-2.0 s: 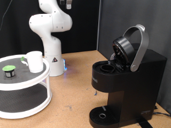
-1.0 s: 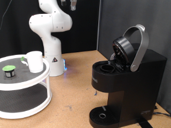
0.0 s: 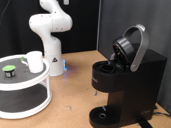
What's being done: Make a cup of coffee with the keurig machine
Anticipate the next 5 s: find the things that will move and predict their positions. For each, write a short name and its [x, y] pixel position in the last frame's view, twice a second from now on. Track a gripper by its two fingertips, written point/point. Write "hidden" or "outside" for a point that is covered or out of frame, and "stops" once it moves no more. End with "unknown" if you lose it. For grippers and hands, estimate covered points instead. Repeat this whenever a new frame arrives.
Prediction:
robot gripper: [66, 4]/[59, 1] [57, 5]/[50, 1] [45, 4]/[38, 0] [31, 4]/[25, 0] [17, 3]/[13, 0] [12, 3]/[9, 0] [11, 5]/[8, 0] [14, 8]/[10, 3] [15, 8]/[10, 3] [13, 9]/[8, 5] [12, 15]/[6, 11]

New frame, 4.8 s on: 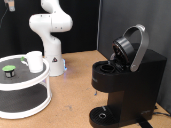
robot gripper: [12, 11]/[7, 7] [11, 21]/[5, 17] [12, 26]/[2, 21] [17, 26]/[2, 24] [14, 28]/[0, 25] [4, 34]/[0, 32] [3, 36]/[0, 34] [4, 36]/[0, 33] [5, 38]/[0, 35] [7, 43]/[0, 40] [11, 51]/[0, 48]

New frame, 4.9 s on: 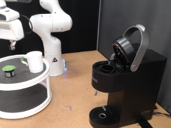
green-lidded coffee pod: [9, 71] [9, 71] [9, 71] [9, 71] [9, 71] [9, 71] [9, 71] [9, 71] [8, 71] [8, 69] [5, 61]
robot gripper: [11, 50]/[0, 46] [13, 55]/[0, 52] [13, 59]/[0, 55] [13, 62]/[0, 58] [14, 65]/[0, 61] [17, 69]/[1, 65] [17, 70]/[2, 66] [17, 70]/[2, 67] [14, 69]/[3, 67] [13, 67]/[3, 65] [9, 58]/[1, 56]

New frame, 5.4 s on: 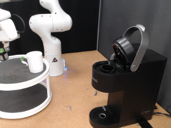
green-lidded coffee pod: [3, 54] [2, 50] [11, 46] [16, 45] [24, 41] [32, 38] [44, 33] [51, 33] [58, 33] [62, 33] [68, 34]
robot gripper: [6, 51]/[0, 49] [5, 47]/[0, 46] [12, 39]/[6, 43] [17, 38]/[11, 42] [24, 35]/[19, 39] [31, 32]/[28, 36] [41, 28]/[39, 33] [48, 28]/[44, 32] [56, 28]/[52, 31] [62, 28]/[56, 31] [69, 29]/[63, 31]

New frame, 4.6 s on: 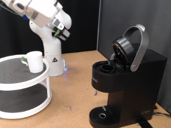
green-lidded coffee pod: [62, 34] [70, 34] [79, 33] [85, 33] [89, 32] [89, 34] [92, 41] [96, 48] [102, 52] [104, 54] [103, 58]
robot gripper: [63, 28]/[57, 31] [71, 30]/[64, 31] [80, 27]/[73, 29] [88, 28]/[79, 29] [92, 27]/[83, 28] [92, 30]/[83, 30] [95, 38]/[86, 37] [100, 45]/[91, 44] [105, 50]/[96, 48] [108, 52]/[98, 50] [108, 56]/[98, 54]

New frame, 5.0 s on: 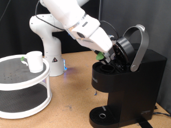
green-lidded coffee pod: [103, 58] [104, 65] [105, 65] [106, 65] [106, 63] [107, 68] stops
robot gripper: [108, 56]/[98, 54] [108, 64]/[99, 60] [110, 64]/[100, 60] [112, 64]/[101, 60] [115, 64]/[101, 58] [116, 65]/[101, 59] [118, 63]/[103, 57] [115, 61]/[100, 55] [109, 55]/[95, 52] [108, 54]/[97, 50] [102, 42]/[91, 40]

